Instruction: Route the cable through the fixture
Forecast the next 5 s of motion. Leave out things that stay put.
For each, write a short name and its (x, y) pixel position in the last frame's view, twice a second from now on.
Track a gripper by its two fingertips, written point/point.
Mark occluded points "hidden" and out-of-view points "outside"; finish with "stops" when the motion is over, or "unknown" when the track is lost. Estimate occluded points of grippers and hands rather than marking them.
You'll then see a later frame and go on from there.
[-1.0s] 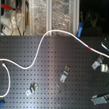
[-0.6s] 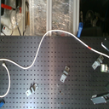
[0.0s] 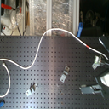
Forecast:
white cable with red mark: (43, 36) (41, 29) (40, 24) stops
robot's right gripper: (106, 66)/(107, 65) (97, 61)/(98, 60) (94, 59)/(94, 59) (91, 61)/(92, 61) (84, 63)/(85, 63) (79, 59)/(80, 59) (86, 59)/(87, 59) (93, 57)/(94, 57) (95, 57)/(96, 57) (96, 57)/(97, 57) (96, 57)/(97, 57)

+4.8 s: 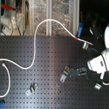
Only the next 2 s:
robot's right gripper: (96, 57)/(97, 57) (95, 56)/(96, 55) (94, 53)/(95, 53) (93, 53)/(94, 53) (89, 54)/(90, 54)

